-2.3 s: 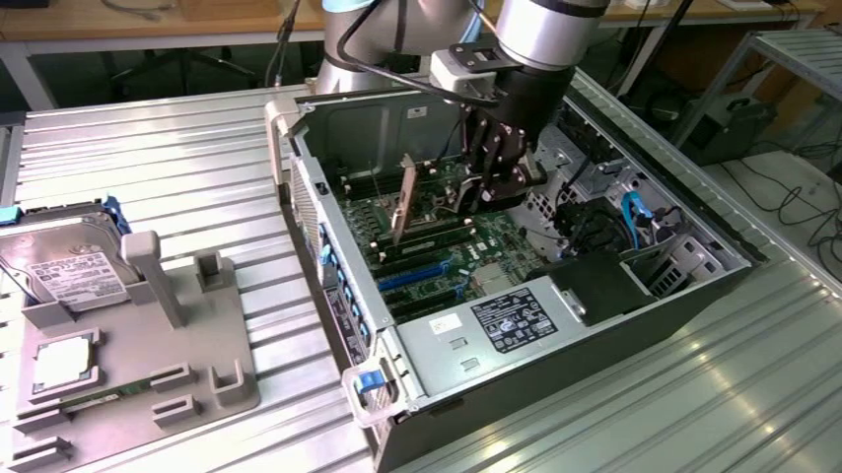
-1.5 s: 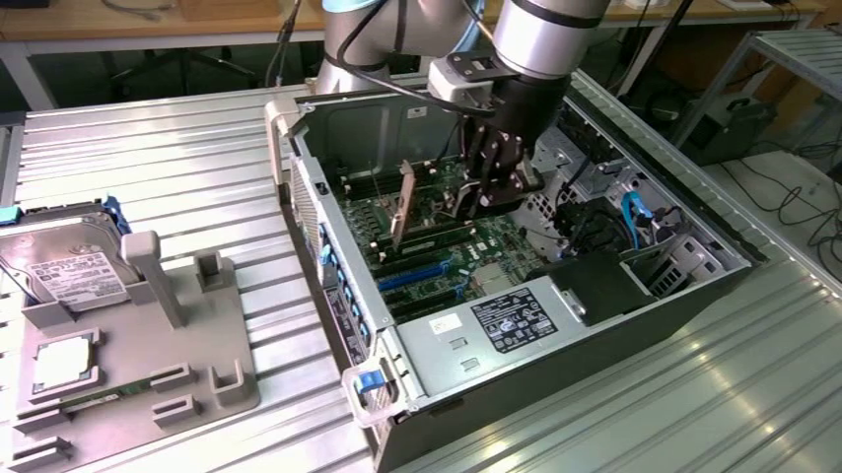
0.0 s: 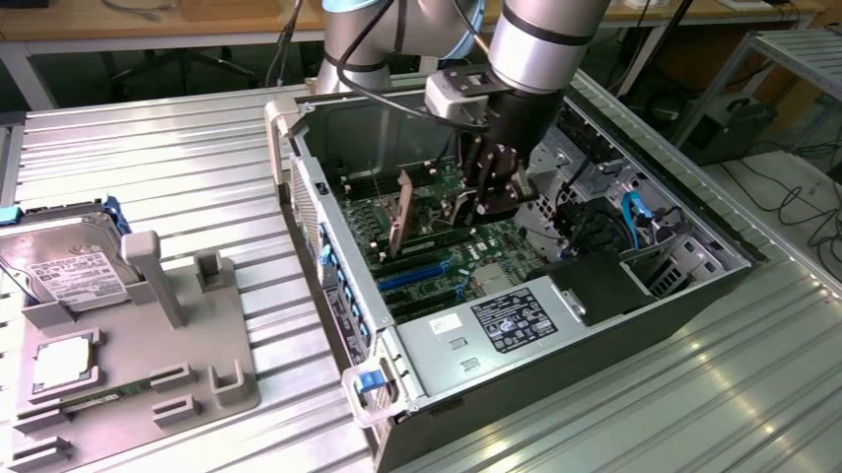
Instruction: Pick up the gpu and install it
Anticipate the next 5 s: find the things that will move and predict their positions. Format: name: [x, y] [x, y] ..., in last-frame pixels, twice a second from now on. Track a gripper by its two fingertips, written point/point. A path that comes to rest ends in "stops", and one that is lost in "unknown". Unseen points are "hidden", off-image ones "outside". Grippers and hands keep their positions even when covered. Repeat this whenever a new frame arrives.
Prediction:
graphics card with metal bracket: [438, 219] [437, 222] [436, 224] [435, 227] [434, 229] [431, 233] [427, 237] [423, 242] [418, 246] stops
gripper: [467, 210]/[474, 221] [466, 212]/[473, 223] [466, 214]/[473, 225] [465, 216]/[472, 227] [463, 220]/[470, 230] [462, 223]/[469, 234] [456, 229]/[462, 240] [450, 233]/[456, 244] stops

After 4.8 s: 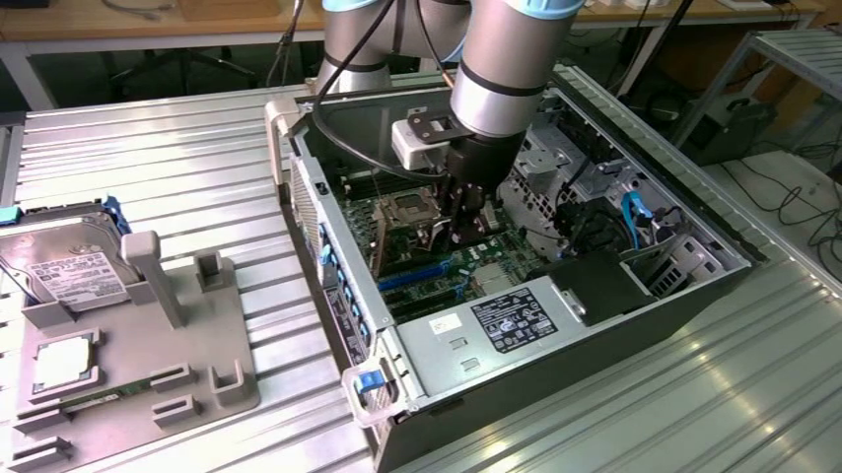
graphics card with metal bracket: [417, 247] [417, 247] [411, 253] [401, 263] stops
gripper: [445, 236]/[452, 247] [445, 236]/[452, 247] [432, 247]/[438, 258] [421, 257]/[427, 268] stops

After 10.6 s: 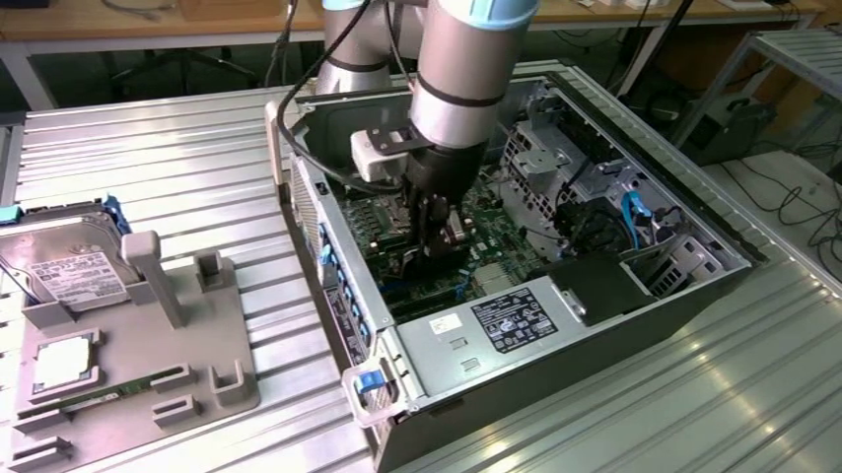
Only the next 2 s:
gripper: [417, 239]/[425, 255] [418, 227]/[427, 243] [422, 234]/[423, 236] stops

